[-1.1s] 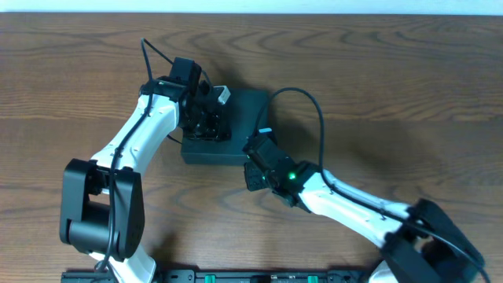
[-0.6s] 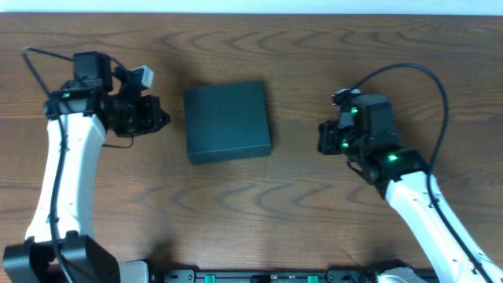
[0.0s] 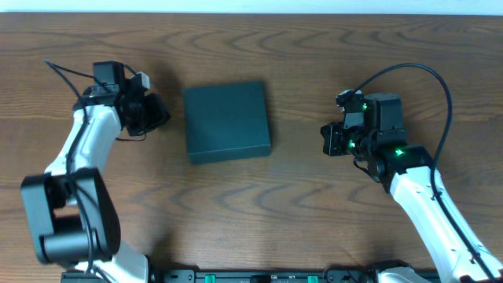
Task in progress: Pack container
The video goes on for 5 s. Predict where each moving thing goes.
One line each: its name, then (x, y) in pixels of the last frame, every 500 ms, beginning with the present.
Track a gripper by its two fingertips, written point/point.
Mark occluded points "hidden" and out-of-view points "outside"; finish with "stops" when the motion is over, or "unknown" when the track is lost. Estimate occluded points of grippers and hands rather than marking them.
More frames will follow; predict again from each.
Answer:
dark green box: (227, 122) (233, 122) (237, 123) stops
robot's left gripper: (169, 115)/(170, 115) (196, 111)/(196, 111) (187, 121)/(188, 121) (131, 117)/(168, 109) (118, 145)/(161, 138) (96, 156)/(143, 146) (99, 189)/(141, 176) (112, 193)/(150, 182) stops
robot's right gripper: (322, 130)/(322, 130) (322, 131)/(322, 131) (324, 147)/(324, 147) (321, 135)/(360, 120) (326, 135)/(367, 119) stops

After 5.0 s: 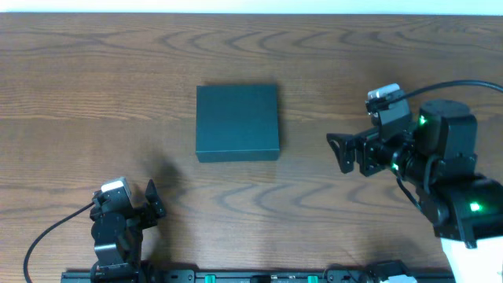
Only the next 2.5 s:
robot's right gripper: (328, 136)/(370, 120) (334, 178)/(375, 157) (330, 195)/(369, 176) (324, 200)/(361, 180) stops

